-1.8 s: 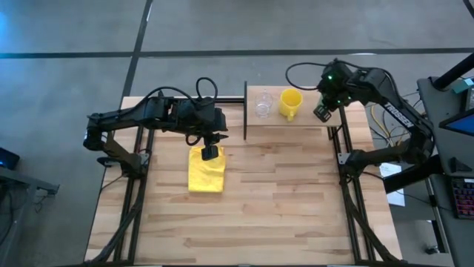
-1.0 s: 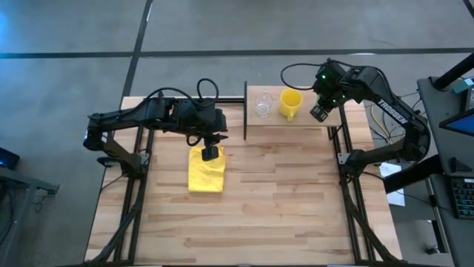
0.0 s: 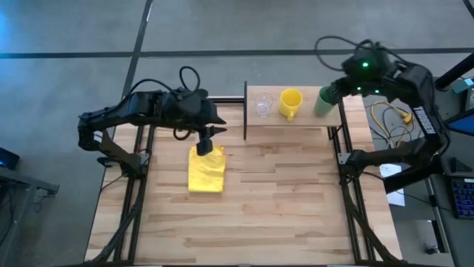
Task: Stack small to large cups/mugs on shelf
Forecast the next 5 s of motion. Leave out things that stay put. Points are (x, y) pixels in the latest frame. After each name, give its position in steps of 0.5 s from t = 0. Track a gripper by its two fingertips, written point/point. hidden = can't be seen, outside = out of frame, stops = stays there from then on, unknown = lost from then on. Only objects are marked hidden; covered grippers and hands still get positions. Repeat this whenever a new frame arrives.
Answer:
robot's left gripper: (227, 122)/(228, 127) (236, 119)/(237, 124) (235, 118)/(237, 123) (228, 126)/(229, 130) (208, 128)/(209, 131) (193, 127)/(194, 130) (188, 130)/(189, 133) (176, 127)/(176, 130) (169, 125)/(170, 127) (173, 130)/(173, 132) (182, 147)/(182, 150)
robot's right gripper: (331, 85)/(334, 83) (321, 97)/(322, 95) (305, 114)/(305, 111) (303, 114)/(304, 112) (302, 118)/(303, 116) (307, 121)/(307, 119) (304, 129)/(305, 127) (313, 128)/(313, 126) (320, 130)/(320, 128) (317, 131)/(317, 129) (305, 137)/(306, 135)

